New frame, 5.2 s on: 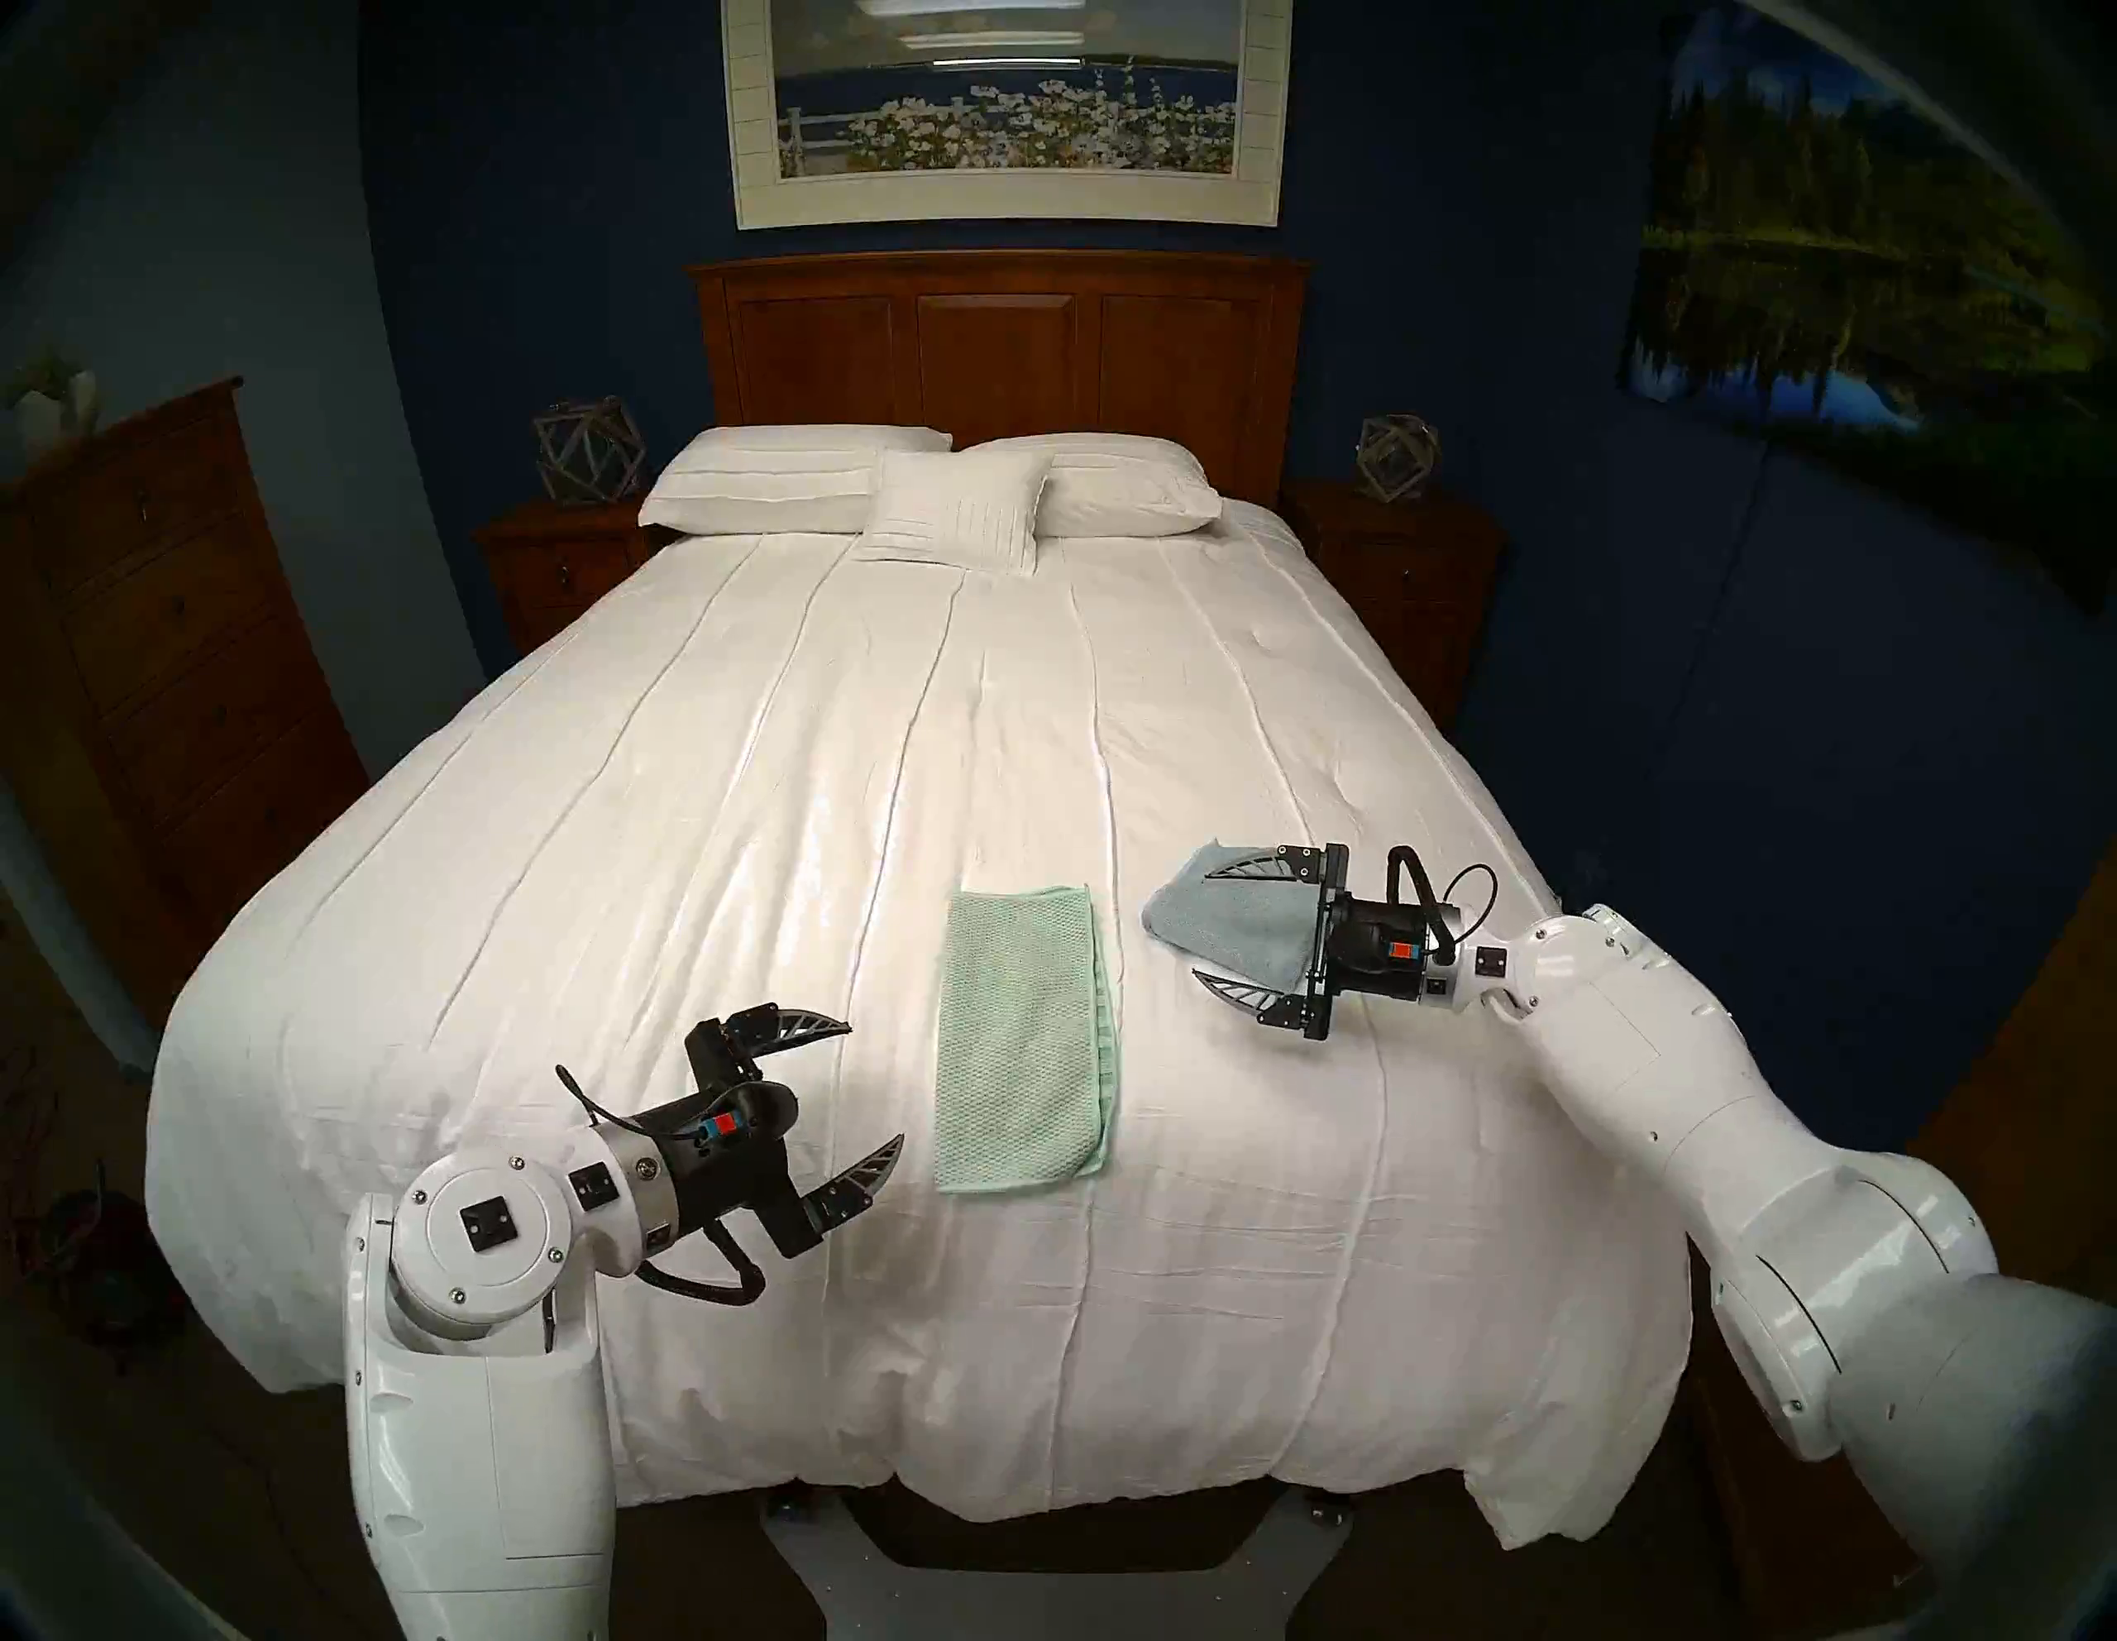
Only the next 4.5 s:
robot's left gripper: [859, 1033]/[911, 1135] [1046, 1152]/[1072, 1275] [1081, 1188]/[1083, 1310] [1043, 1141]/[1037, 1252] [1024, 1127]/[1014, 1231] [1000, 1093]/[991, 1190] [974, 1076]/[963, 1165] [964, 1083]/[949, 1162] [950, 1091]/[930, 1158] [960, 1115]/[945, 1178]
robot's right gripper: [1206, 880]/[1194, 975] [1210, 907]/[1200, 1005] [1208, 923]/[1201, 1025] [1207, 934]/[1201, 1043] [1215, 958]/[1212, 1073] [1228, 999]/[1235, 1115] [1234, 1003]/[1252, 1120] [1248, 1007]/[1271, 1123] stops

